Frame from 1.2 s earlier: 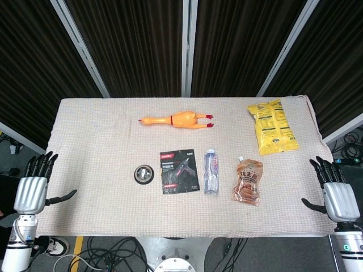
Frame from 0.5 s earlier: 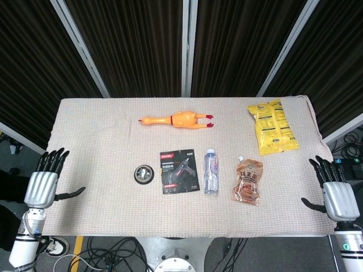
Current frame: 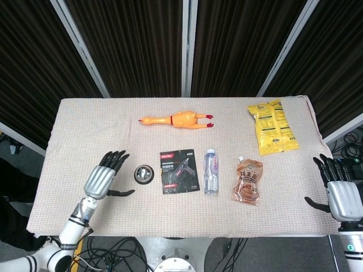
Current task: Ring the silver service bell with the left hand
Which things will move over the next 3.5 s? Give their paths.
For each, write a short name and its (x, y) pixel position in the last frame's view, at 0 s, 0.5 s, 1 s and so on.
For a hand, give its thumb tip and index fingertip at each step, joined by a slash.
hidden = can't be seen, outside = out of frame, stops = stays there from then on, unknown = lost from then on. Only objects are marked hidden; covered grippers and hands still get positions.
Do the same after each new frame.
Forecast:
left robot hand: (134, 190)/(129, 154) (155, 189)/(152, 156) (157, 190)/(153, 159) (158, 194)/(155, 162) (158, 195)/(156, 163) (159, 196)/(157, 164) (158, 195)/(156, 162) (121, 188)/(111, 154)
right robot hand: (305, 197)/(313, 158) (307, 197)/(317, 157) (308, 197)/(318, 157) (309, 197)/(320, 157) (309, 197)/(320, 157) (310, 197)/(320, 158) (309, 197)/(321, 157) (307, 197)/(318, 157)

